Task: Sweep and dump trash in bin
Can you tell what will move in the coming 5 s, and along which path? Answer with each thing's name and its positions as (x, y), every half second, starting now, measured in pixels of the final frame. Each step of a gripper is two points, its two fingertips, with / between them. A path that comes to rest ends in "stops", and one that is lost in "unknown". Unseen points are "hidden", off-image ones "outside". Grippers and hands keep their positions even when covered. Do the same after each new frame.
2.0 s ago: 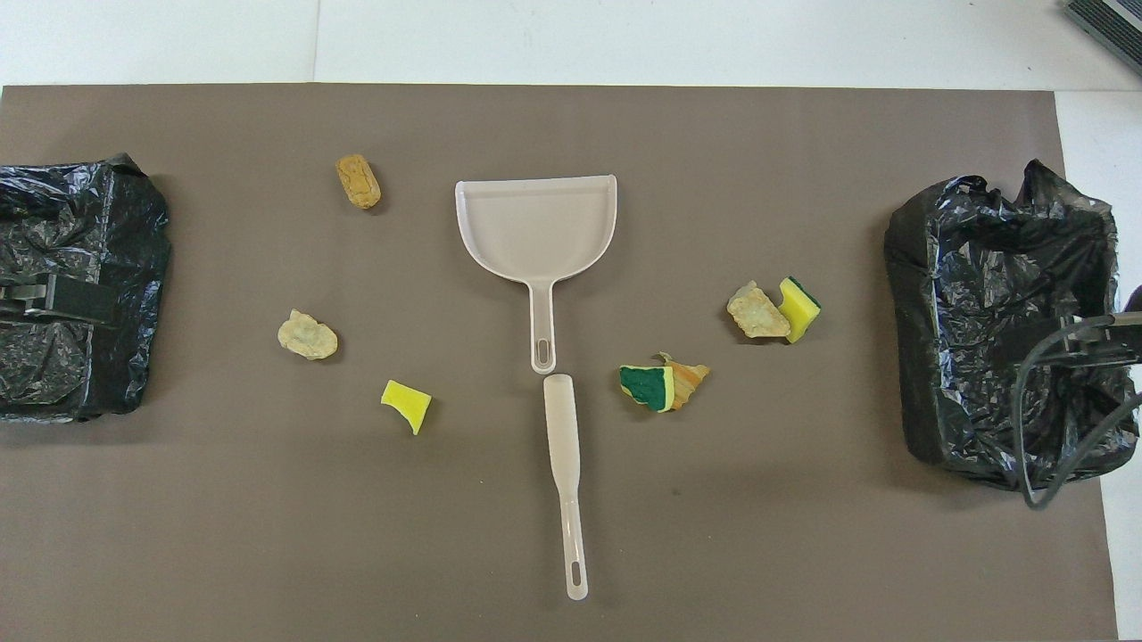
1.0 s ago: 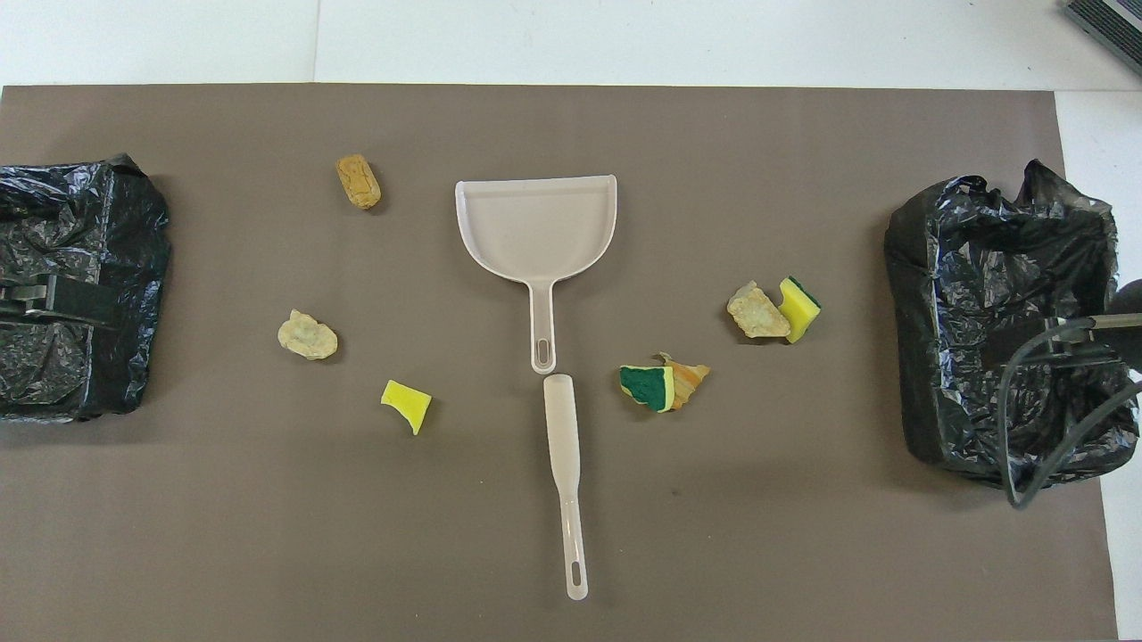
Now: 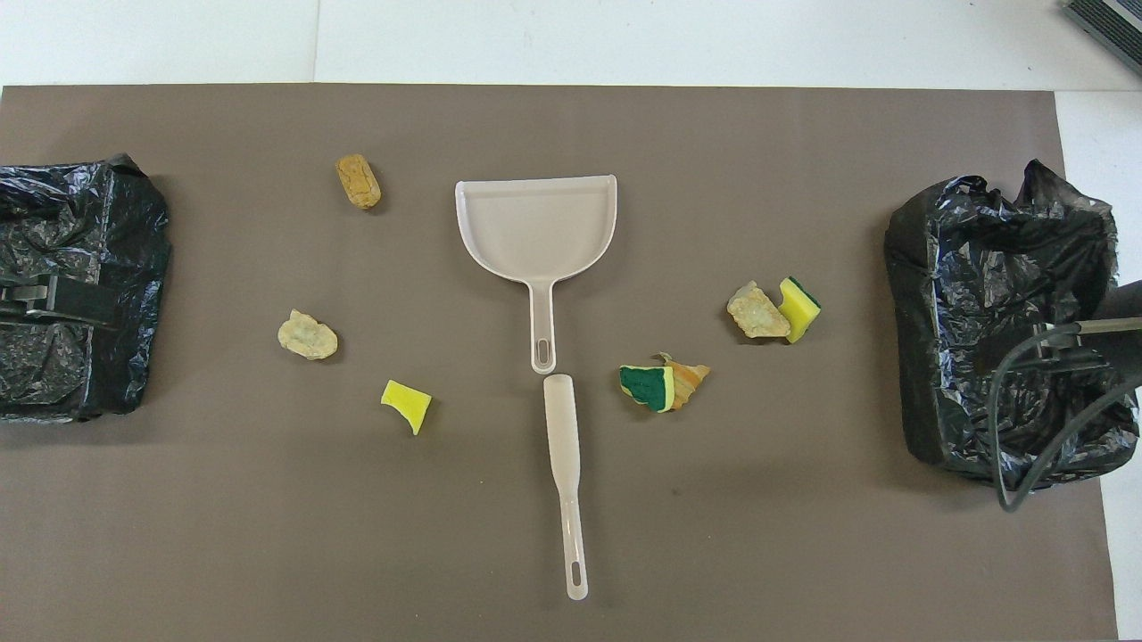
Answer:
robot's left gripper: (110, 316)/(8, 319) (110, 317)/(8, 319) (200, 342)/(109, 339) (353, 406)/(277, 395) (471, 457)/(400, 445) (556, 510)/(487, 501) (590, 511)/(523, 503) (606, 521)/(539, 511) (592, 518)/(557, 513) (589, 520)/(555, 516) (577, 524)/(558, 522)
robot's right gripper: (1075, 360)/(981, 362) (1065, 366)/(973, 368) (891, 297)/(810, 295) (696, 259)/(626, 252) (601, 283)/(534, 277) (583, 294)/(517, 293) (566, 331)/(517, 336) (565, 327)/(551, 329) (573, 312)/(567, 313) (585, 323)/(578, 324) (607, 316)/(564, 331)

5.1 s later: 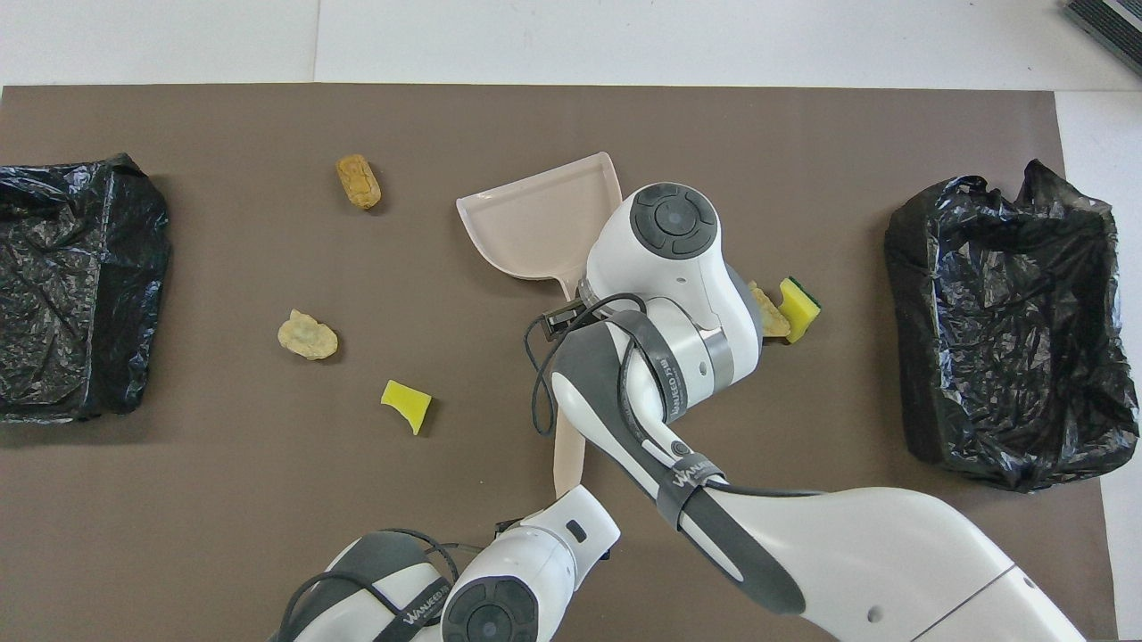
beige dustpan: (544, 228) (536, 230) (545, 225) (560, 238) (557, 278) (550, 328) (541, 377) (539, 389) stops
beige hand brush: (567, 480) (534, 481) (459, 466) (366, 409) (299, 374) (275, 301) (293, 208) (302, 214) (340, 315) (274, 343) (247, 371)
orange-brown oblong nugget: (359, 180) (359, 180) (359, 180) (359, 180) (359, 180) (359, 180) (359, 180) (369, 205) (418, 319) (430, 349) (430, 350)
robot's left gripper: (576, 524)/(558, 522) (548, 524)/(529, 523) (469, 507)/(448, 506) (372, 450)/(351, 450) (239, 374)/(218, 372) (246, 264)/(228, 257) (265, 222)/(250, 210) (281, 257)/(268, 245) (324, 365)/(312, 351) (231, 389)/(215, 377) (214, 413)/(195, 408)
robot's right gripper: (609, 314)/(562, 331) (598, 317)/(572, 328) (610, 306)/(590, 316) (664, 288)/(653, 307) (659, 322)/(657, 345) (651, 368)/(651, 392) (646, 395)/(643, 418) stops

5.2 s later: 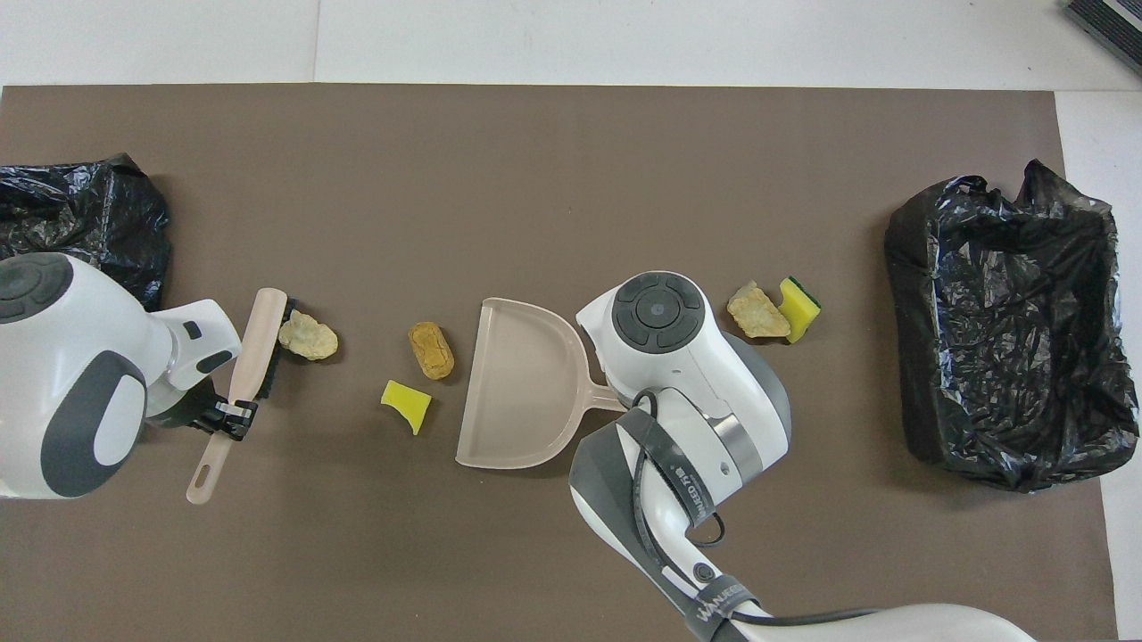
beige dustpan: (537, 385) (537, 385) (537, 385) (537, 385) (564, 355) (590, 332) (809, 316) (1017, 311) (1091, 351) (1107, 365) (1112, 358)
beige hand brush: (248, 385) (352, 398) (434, 419) (441, 408) (399, 383) (377, 373) (419, 416) (467, 465) (511, 522) (513, 543) (516, 546)
orange-brown oblong nugget: (430, 350) (448, 345) (519, 328) (536, 337) (576, 312) (603, 289) (822, 274) (1031, 267) (1098, 300) (1065, 312) (1006, 310)
pale yellow bread scrap: (307, 335) (399, 358) (479, 364) (509, 371) (540, 340) (565, 319) (783, 304) (991, 298) (1059, 339) (1036, 357) (986, 360)
yellow sponge piece: (407, 405) (422, 412) (475, 424) (508, 431) (544, 406) (567, 385) (778, 370) (980, 364) (1078, 398) (1115, 404) (1120, 396)
robot's left gripper: (235, 428)/(216, 425) (354, 437)/(336, 435) (471, 467)/(453, 464) (469, 452)/(451, 452) (403, 419)/(384, 421) (389, 414)/(369, 417) (419, 448)/(399, 450) (519, 545)/(499, 546) (531, 588)/(511, 590) (528, 589)/(509, 590) (537, 601)/(518, 603)
robot's right gripper: (645, 392)/(641, 415) (645, 392)/(641, 415) (645, 392)/(641, 415) (645, 393)/(641, 415) (656, 379)/(652, 401) (795, 324)/(790, 348) (1049, 318)/(1045, 343) outside outside outside outside

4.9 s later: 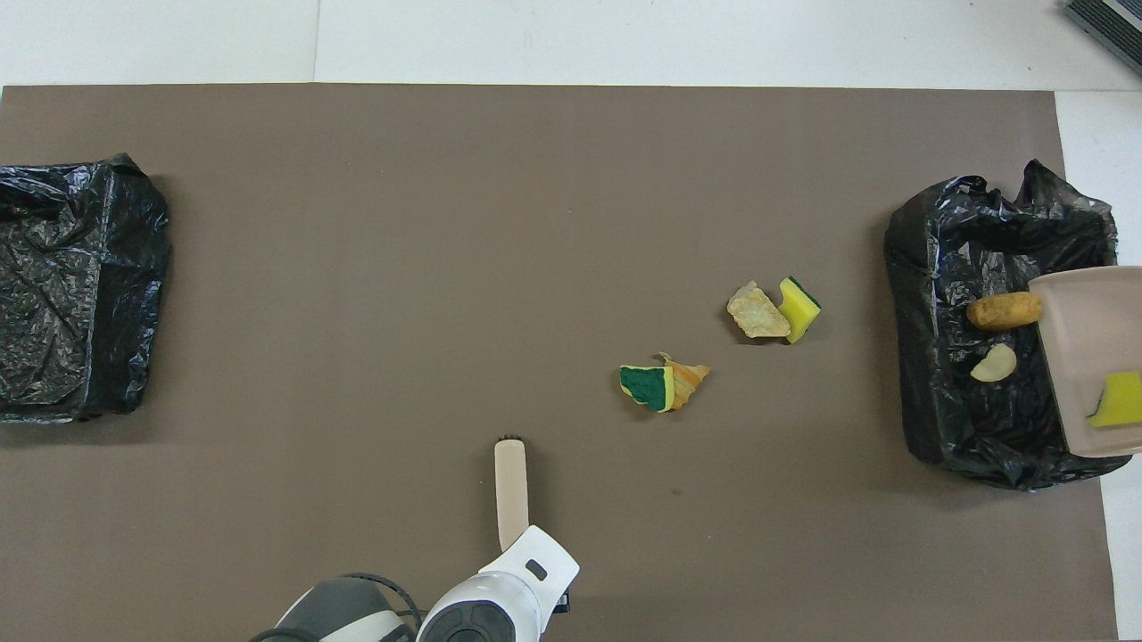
beige dustpan: (1110, 362) (1118, 347) (1111, 327) (1105, 314) (964, 266) (741, 253) (582, 234) (513, 239) (495, 239) stops
pale yellow bread scrap: (994, 362) (964, 354) (962, 353) (962, 353) (962, 353) hidden (962, 353) stops
yellow sponge piece: (1119, 401) (1124, 380) (1063, 358) (1039, 390) hidden (1039, 392) stops
robot's left gripper: (535, 598)/(516, 600) (553, 591)/(509, 595) (528, 433)/(464, 459) (426, 328)/(361, 345) (324, 291)/(251, 284) (221, 278)/(137, 280) (188, 294)/(95, 295) (186, 310)/(90, 307) (181, 321)/(82, 313) (170, 310)/(74, 307) (203, 310)/(109, 302)
robot's right gripper: outside outside outside outside (1102, 342)/(1075, 366) (783, 359)/(754, 365) (577, 329)/(552, 324) (491, 342)/(468, 337) (498, 340)/(475, 339) (553, 344)/(486, 342) (617, 402)/(539, 405)

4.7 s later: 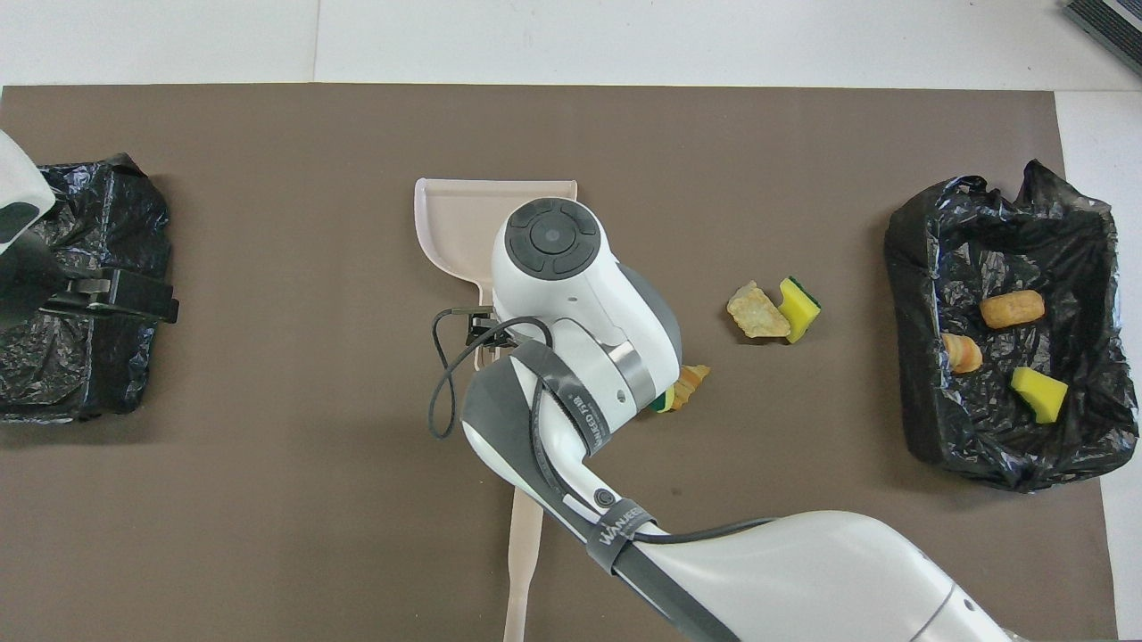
beige dustpan: (494, 239) (494, 239) (494, 239) (494, 239) (494, 239) (497, 239) (474, 223) (453, 225) (413, 257) (415, 315) (473, 373)
beige hand brush: (525, 553) (525, 553) (525, 553) (525, 553) (525, 553) (528, 557) (605, 539) (741, 449) (835, 339) (843, 328) (790, 420)
tan bread chunk: (757, 312) (757, 312) (757, 312) (757, 312) (757, 312) (757, 312) (757, 312) (757, 312) (757, 312) (756, 313) (712, 368)
yellow sponge piece with green edge: (799, 309) (799, 309) (799, 309) (799, 309) (799, 309) (799, 309) (799, 309) (799, 309) (799, 309) (797, 311) (738, 390)
robot's left gripper: (173, 310)/(77, 306) (270, 295)/(184, 282) (436, 289)/(366, 273) (517, 327)/(450, 317) (518, 335)/(460, 330) (504, 338)/(475, 337) (479, 324)/(457, 322) (429, 324)/(408, 318) (316, 324)/(299, 309) (287, 355)/(281, 334) (354, 389)/(353, 366)
robot's right gripper: (592, 349)/(521, 350) (611, 479)/(528, 483) (573, 611)/(494, 612) (557, 629)/(485, 620) (538, 632)/(492, 625) (526, 631)/(507, 628) (589, 626)/(568, 624) (757, 531)/(735, 534) (895, 364)/(875, 372) (877, 368)/(859, 375) (820, 468)/(803, 475)

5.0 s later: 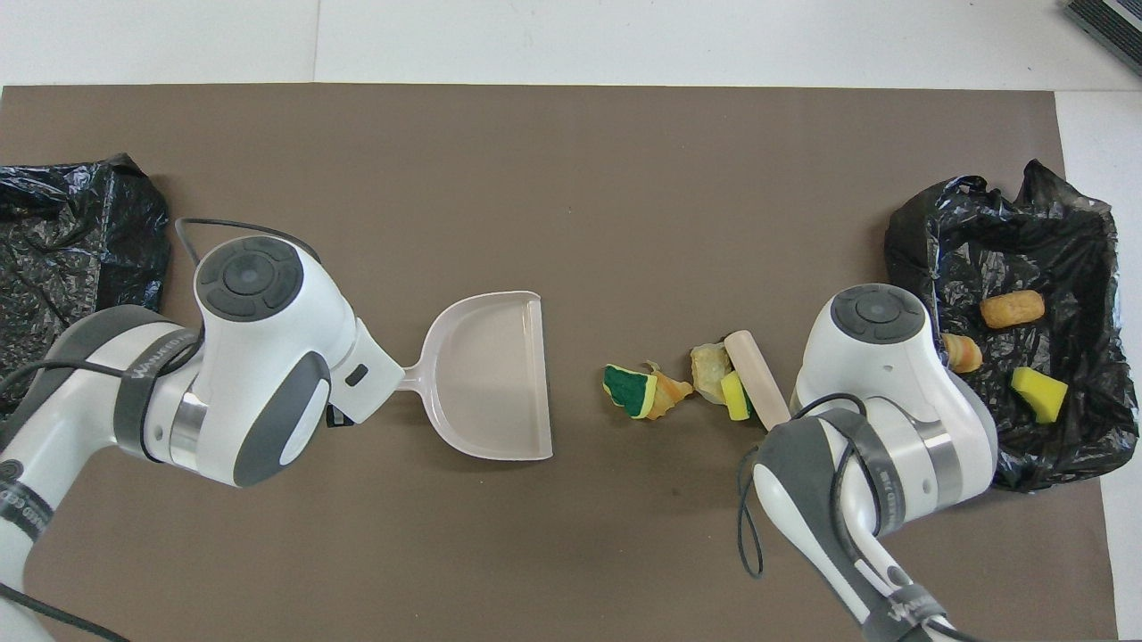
beige dustpan: (476, 376) (495, 389) (512, 399) (522, 402) (525, 400) (531, 397) (533, 409) (532, 428) (532, 448) stops
beige hand brush: (787, 424) (731, 443) (668, 451) (612, 451) (592, 451) (639, 457) (650, 471) (633, 486) (615, 502) (592, 492) (594, 481)
green-topped sponge piece: (630, 391) (599, 373) (571, 355) (546, 347) (538, 350) (543, 346) (547, 357) (548, 376) (550, 395) stops
orange crust scrap: (667, 392) (619, 397) (570, 387) (537, 374) (535, 376) (537, 373) (538, 384) (540, 403) (542, 423) stops
tan bread chunk: (710, 371) (661, 390) (609, 392) (566, 385) (554, 387) (564, 388) (569, 402) (569, 422) (569, 443) (562, 443) (573, 433)
yellow sponge piece with green edge: (735, 394) (687, 409) (629, 411) (571, 404) (553, 404) (605, 434) (628, 454) (624, 463) (621, 472) (619, 458) (625, 446)
robot's left gripper: (358, 391)/(358, 368) (377, 412)/(376, 389) (408, 429)/(406, 406) (413, 426)/(411, 403) (421, 422)/(420, 399) (422, 421)/(420, 399) (400, 419)/(398, 397) (405, 444)/(405, 420) (420, 469)/(420, 446) (424, 464)/(423, 441) (419, 459)/(418, 436)
robot's right gripper: (816, 473)/(799, 479) (753, 509)/(736, 514) (700, 499)/(683, 502) (617, 514)/(599, 516) (622, 508)/(603, 511) (681, 514)/(659, 519) (715, 548)/(695, 551) (696, 565)/(677, 567) (625, 565)/(607, 564) (583, 548)/(565, 545) (656, 549)/(635, 551)

